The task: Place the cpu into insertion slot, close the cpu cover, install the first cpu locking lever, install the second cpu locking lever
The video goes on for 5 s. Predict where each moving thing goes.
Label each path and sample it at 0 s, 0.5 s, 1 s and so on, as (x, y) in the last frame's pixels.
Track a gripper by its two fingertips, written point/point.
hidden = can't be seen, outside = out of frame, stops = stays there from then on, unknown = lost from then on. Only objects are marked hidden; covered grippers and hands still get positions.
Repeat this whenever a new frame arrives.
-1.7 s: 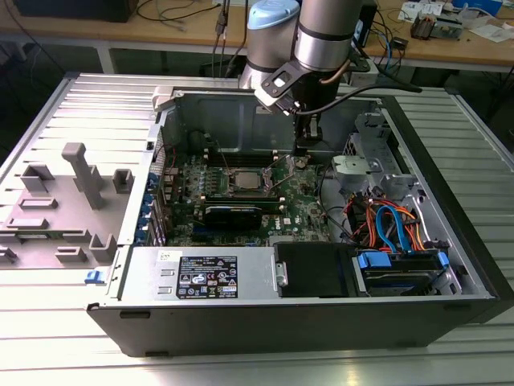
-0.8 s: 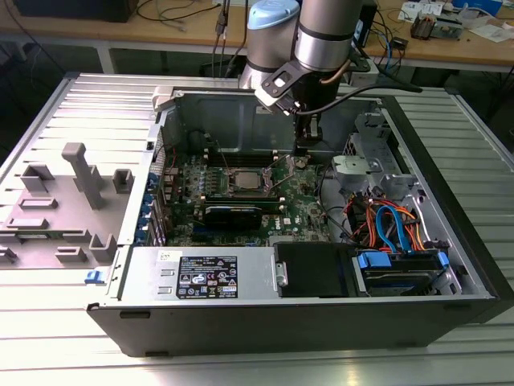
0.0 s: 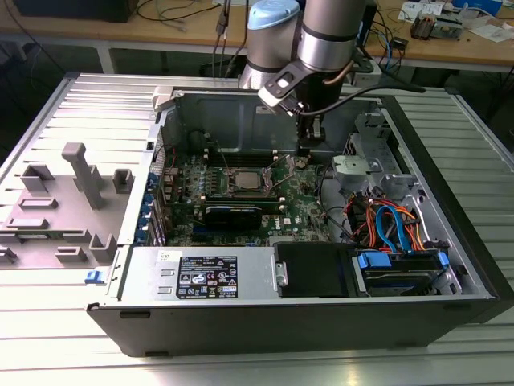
gripper: (302, 155)/(302, 155) (305, 155)/(305, 155) (305, 158)/(305, 157) (304, 163)/(303, 163) (296, 165)/(296, 165) (296, 165)/(296, 165) (295, 165)/(294, 165) (292, 165)/(292, 164) (289, 165)/(289, 164) (285, 165)/(285, 164) (282, 165)/(282, 164)

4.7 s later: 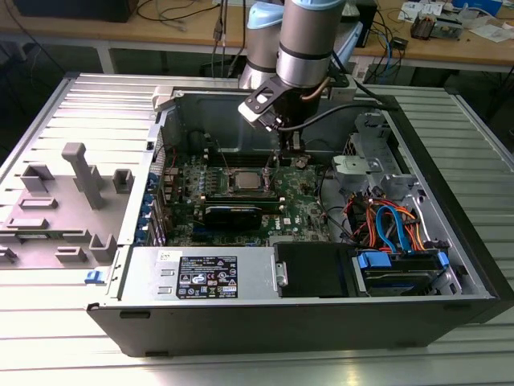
metal CPU socket cover: (271, 169) (269, 169) (268, 168) (264, 170) (257, 175) (250, 179) stops
gripper: (284, 165)/(284, 164) (280, 165)/(280, 164) (278, 165)/(278, 164) (275, 164)/(275, 164) (270, 164)/(270, 164) (267, 164)/(267, 164) (264, 165)/(264, 164) (260, 166)/(260, 166) (252, 168)/(252, 168) (247, 171)/(247, 171) (247, 171)/(247, 171)

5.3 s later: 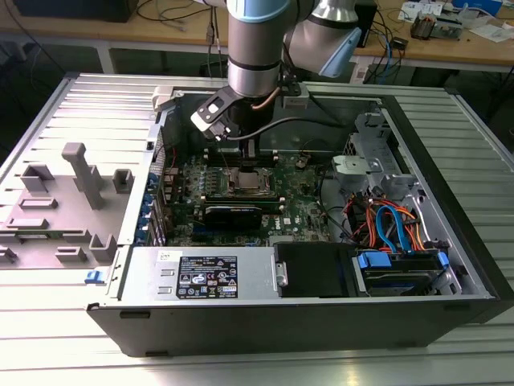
gripper: (246, 171)/(246, 171) (245, 172)/(245, 172) (244, 173)/(244, 173) (243, 175)/(243, 174) (240, 177)/(240, 177) (239, 179)/(239, 179) (239, 178)/(239, 178) (242, 178)/(242, 177) (249, 178)/(249, 178) stops

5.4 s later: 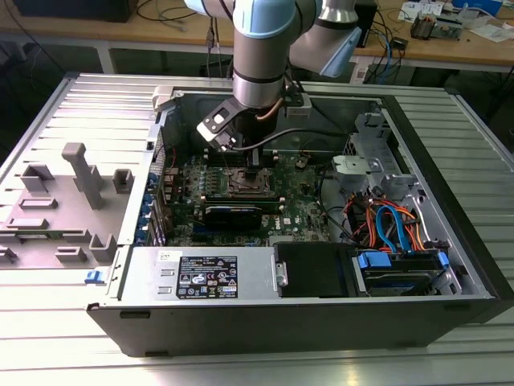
gripper: (250, 178)/(250, 178) (250, 176)/(250, 176) (250, 173)/(250, 173) (251, 168)/(251, 168) (251, 163)/(251, 163) (251, 158)/(251, 158) (252, 155)/(252, 155) stops

